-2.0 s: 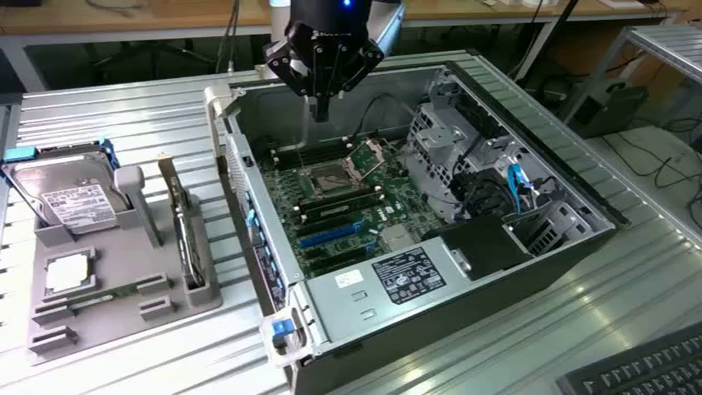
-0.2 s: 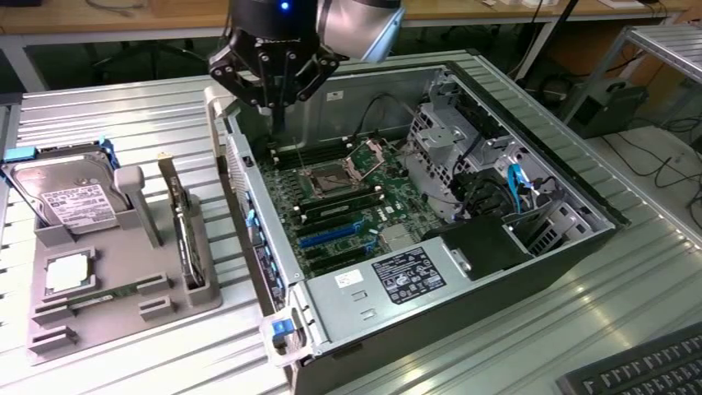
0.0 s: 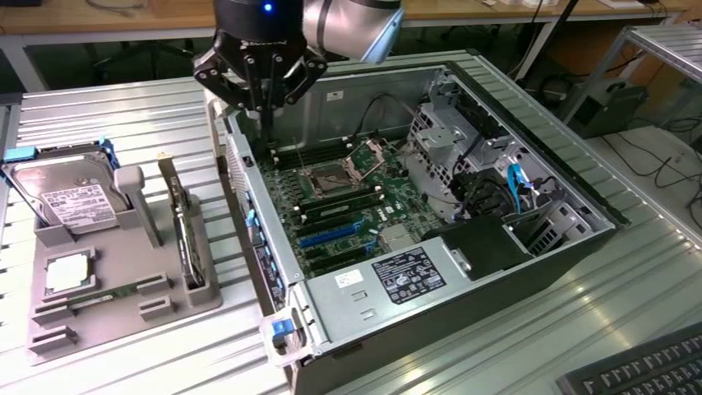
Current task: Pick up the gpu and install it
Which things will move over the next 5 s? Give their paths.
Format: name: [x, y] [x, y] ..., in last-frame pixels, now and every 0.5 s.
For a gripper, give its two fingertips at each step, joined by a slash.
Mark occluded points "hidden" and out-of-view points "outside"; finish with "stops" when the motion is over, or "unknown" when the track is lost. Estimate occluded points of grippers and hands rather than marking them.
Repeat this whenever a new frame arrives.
gripper: [272, 131]/[271, 131] [250, 140]/[249, 140] [234, 148]/[233, 148] [218, 156]/[218, 156] [200, 164]/[199, 164] [174, 176]/[173, 177] [170, 179]/[169, 179] [170, 179]/[169, 179] [170, 179]/[169, 179] [179, 177]/[160, 181] [186, 176]/[153, 181]

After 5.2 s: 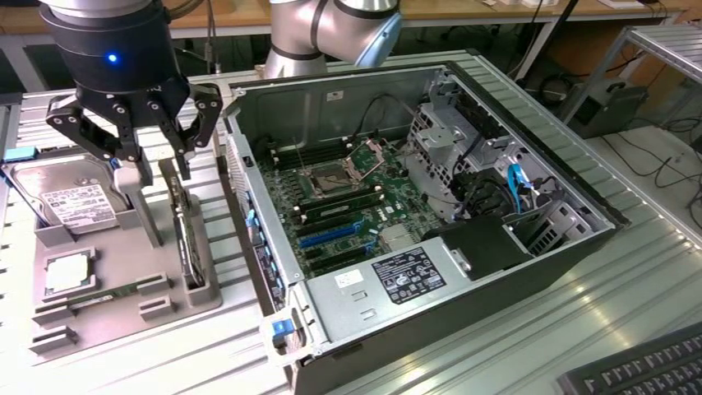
gripper: [186, 176]/[153, 181] [186, 176]/[153, 181] [186, 176]/[153, 181] [187, 178]/[154, 184] [188, 184]/[156, 190] [190, 190]/[158, 196] [191, 196]/[160, 201] [193, 200]/[162, 206] [195, 205]/[165, 211] [195, 211]/[165, 217] [195, 214]/[166, 221]

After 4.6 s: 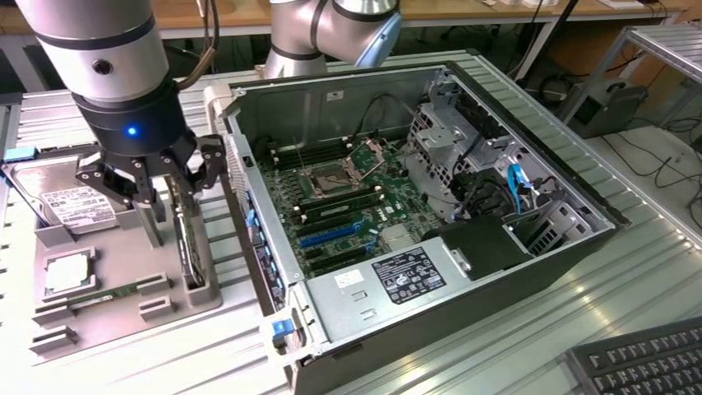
gripper: [195, 212]/[166, 218] [195, 215]/[166, 221] [192, 220]/[164, 226] [193, 224]/[164, 230] [194, 228]/[166, 234] [195, 229]/[168, 236] [196, 233]/[170, 239] stops

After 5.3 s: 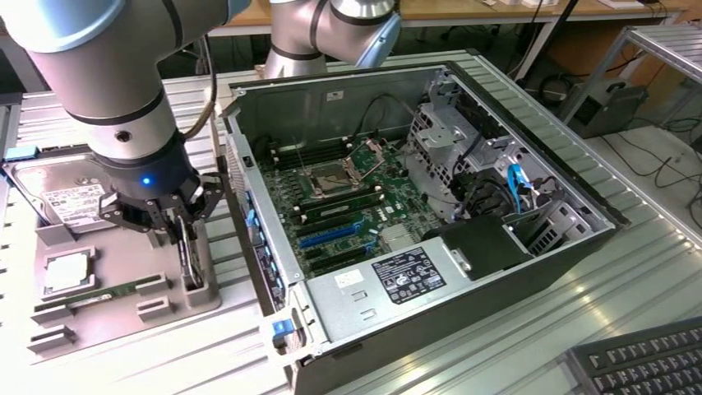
graphics card: [183, 230] [184, 230] [185, 230] [187, 230] [187, 228] [185, 220] [180, 209] [176, 197] [172, 185] [177, 169] [188, 151]
gripper: [192, 237]/[178, 241] [195, 236]/[182, 239] [197, 234]/[184, 237] [198, 232]/[185, 235] [197, 227]/[183, 231] [194, 220]/[180, 224] [191, 209]/[176, 212] [185, 194]/[170, 198] [180, 179]/[164, 182] [181, 164]/[164, 168] [193, 145]/[175, 148]

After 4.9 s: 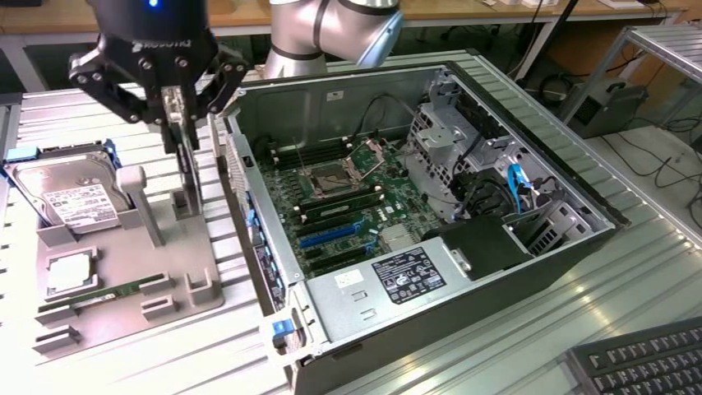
graphics card: [184, 155] [204, 136] [225, 123] [249, 119] [272, 114] [295, 113] [318, 113] [340, 119] [360, 125] [377, 128] [384, 130]
gripper: [187, 152]/[170, 155] [208, 130]/[190, 132] [228, 112]/[210, 114] [251, 104]/[233, 106] [276, 102]/[259, 103] [298, 101]/[282, 102] [320, 104]/[305, 105] [341, 109]/[327, 110] [367, 116]/[354, 117] [388, 122]/[376, 124] [397, 124]/[384, 126]

